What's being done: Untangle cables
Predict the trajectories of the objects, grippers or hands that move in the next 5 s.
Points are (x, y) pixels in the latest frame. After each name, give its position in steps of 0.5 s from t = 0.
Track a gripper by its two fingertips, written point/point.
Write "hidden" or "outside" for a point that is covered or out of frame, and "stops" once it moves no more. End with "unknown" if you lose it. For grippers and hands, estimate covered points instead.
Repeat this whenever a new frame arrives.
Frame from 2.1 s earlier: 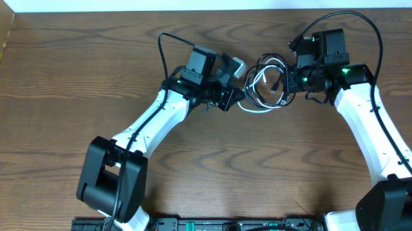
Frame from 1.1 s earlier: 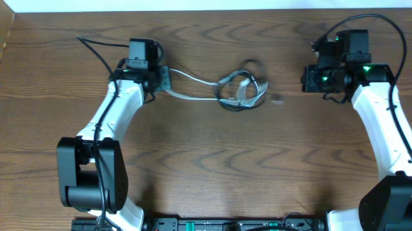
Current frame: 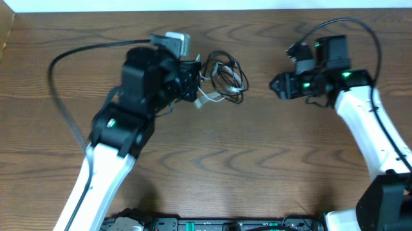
white cable: (209, 82) (204, 86) (201, 89) (200, 88) (191, 79) (157, 76) (137, 74) (157, 77) (163, 85) (172, 86) (199, 88)
black cable: (225, 76) (220, 85) (223, 90) (240, 92) (285, 93) (304, 99) (293, 96) (274, 92) (267, 93) (272, 93) (272, 93)
robot's left gripper: (197, 63)/(198, 63) (186, 67)/(188, 67) (186, 69)/(187, 69) (161, 66)/(163, 67) (127, 56)/(129, 56) (103, 53)/(104, 53) (125, 54)/(126, 53) (148, 56)/(149, 56) (151, 59)/(153, 59) (164, 61)/(165, 61) (197, 66)/(198, 66)
robot's right gripper: (269, 85)/(285, 82) (231, 100)/(246, 93) (224, 100)/(226, 99) (279, 102)/(279, 102) (328, 105)/(328, 105) (349, 109)/(349, 109) (329, 98)/(329, 98) (267, 83)/(267, 83) (286, 79)/(298, 78) (267, 87)/(284, 83) (229, 95)/(240, 87)

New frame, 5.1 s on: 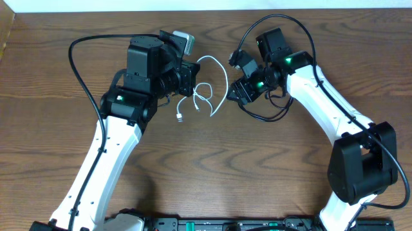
white cable: (203, 89) (200, 88) (200, 87) (202, 88) (203, 88) (208, 90) (243, 80) (299, 62) (358, 73) hidden hidden
black cable: (272, 93) (272, 93) (272, 93) (272, 93) (272, 93) (272, 93) (272, 93) (272, 93) (274, 93) (365, 144) hidden
robot's left gripper: (197, 65)/(198, 66) (194, 64)/(195, 65) (198, 61)/(200, 62) (200, 62)/(201, 62) (200, 61)/(201, 61) (200, 61)/(201, 61) (197, 63)/(206, 65) (196, 65)/(206, 68) (195, 67)/(205, 70) (195, 69)/(204, 72) (195, 72)/(204, 75)
robot's right gripper: (227, 96)/(238, 87) (227, 88)/(239, 78) (224, 86)/(237, 75) (223, 84)/(236, 75) (223, 88)/(228, 85) (236, 89)/(236, 89) (261, 67)/(261, 67) (330, 44)/(330, 44) outside outside (347, 32)/(347, 32)

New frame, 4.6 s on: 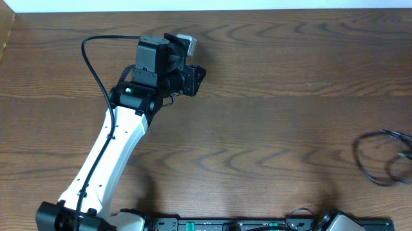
white cable: hidden (261, 35) (278, 63) (314, 82) (356, 98) (384, 116) (382, 138) (386, 144) (385, 145) (384, 147) (364, 132)
black cable: (388, 157) hidden hidden hidden (407, 162) (407, 162) (407, 162) (407, 162) (407, 162) (407, 162) (388, 147)
robot's left gripper: (195, 69)/(204, 72) (195, 72)/(204, 75) (194, 74)/(204, 77) (194, 77)/(204, 79) (194, 77)/(204, 80) (194, 78)/(203, 81) (194, 78)/(203, 81) (194, 79)/(203, 82) (194, 77)/(203, 80) stops
robot's right gripper: outside (320, 29)/(320, 29) (289, 32)/(289, 32) (335, 52)/(335, 52) (396, 89)/(396, 89) outside outside outside (402, 160)/(402, 160) (396, 162)/(396, 162) (366, 133)/(366, 133)

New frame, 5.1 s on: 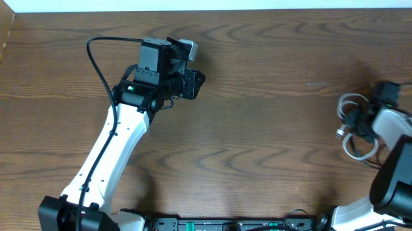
white cable: (358, 127) (288, 106) (245, 116) (247, 100) (262, 61) (296, 19) (367, 70) hidden hidden hidden hidden
black cable: (382, 142) (328, 119) (288, 118) (281, 119) stops
robot's left gripper: (194, 75)/(204, 78) (194, 76)/(204, 79) (194, 78)/(203, 81) (194, 78)/(203, 81) (194, 79)/(203, 82) (193, 81)/(203, 84) (194, 75)/(204, 78) (194, 74)/(204, 76) (195, 70)/(205, 73) (195, 70)/(205, 73) (203, 68)/(213, 72)
robot's right gripper: (354, 126)/(354, 126) (284, 108)/(284, 108) (243, 123)/(243, 123) (247, 109)/(247, 109) (268, 40)/(268, 40) outside outside outside outside outside outside

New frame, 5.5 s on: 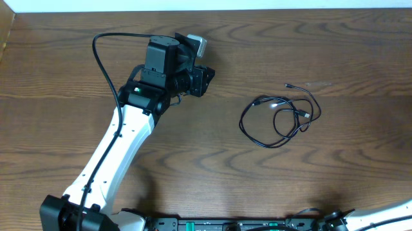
robot's left gripper: (203, 68)/(213, 72) (203, 68)/(213, 72) (203, 67)/(214, 72) (203, 67)/(214, 72) (202, 69)/(213, 74) (204, 73)/(215, 78) (212, 75)/(222, 81) (215, 77)/(225, 83) (213, 85)/(223, 91) (211, 90)/(222, 95) (215, 93)/(225, 99)
robot's right gripper: outside outside outside (379, 79)/outside (318, 74)/(354, 79) (306, 76)/(340, 76) (289, 96)/(322, 95) (290, 104)/(322, 104) (285, 109)/(313, 110) (295, 109)/(307, 111) (288, 104)/(288, 104)

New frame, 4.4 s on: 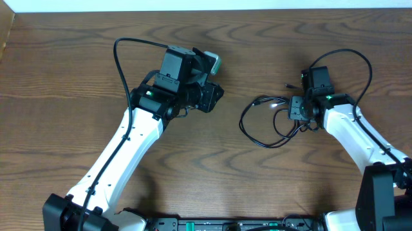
black cable: (280, 118) (276, 117) (279, 90) (281, 92) (283, 93) (290, 89) (290, 84) (290, 79) stops
robot's left gripper: (212, 87)/(222, 93) (212, 92)/(222, 97) (227, 100)/(237, 105) (251, 110)/(259, 117) (275, 113)/(280, 123) (280, 108)/(285, 118) (282, 106)/(287, 116) (272, 89)/(278, 100) (275, 93)/(281, 104) (281, 100)/(287, 112) (272, 108)/(273, 109)
robot's right gripper: (292, 109)/(311, 111) (291, 106)/(291, 106) (294, 77)/(294, 77) (295, 77)/(295, 77) (299, 79)/(299, 79) (304, 70)/(304, 70) (303, 61)/(303, 61) stops

